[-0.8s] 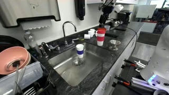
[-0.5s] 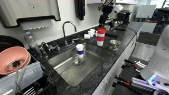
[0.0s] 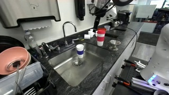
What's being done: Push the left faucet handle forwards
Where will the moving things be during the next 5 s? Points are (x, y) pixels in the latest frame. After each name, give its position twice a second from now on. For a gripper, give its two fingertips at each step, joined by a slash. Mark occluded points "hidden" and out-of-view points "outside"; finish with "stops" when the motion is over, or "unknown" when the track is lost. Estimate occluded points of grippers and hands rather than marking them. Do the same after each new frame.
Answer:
gripper: (95, 26)/(94, 31) (95, 26)/(93, 32) (89, 29)/(89, 35) (76, 35)/(78, 42) (76, 35)/(77, 42) (73, 36)/(75, 43) (63, 38)/(66, 45) (59, 39)/(61, 46) (58, 39)/(61, 46) (56, 40)/(59, 47) (55, 41)/(58, 49)

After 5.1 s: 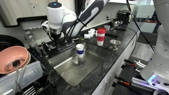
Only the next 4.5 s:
gripper: (54, 41)/(57, 48) (54, 41)/(56, 48) (54, 42)/(56, 49) (51, 44)/(54, 50) (52, 46)/(53, 50) (52, 48)/(53, 50) stops

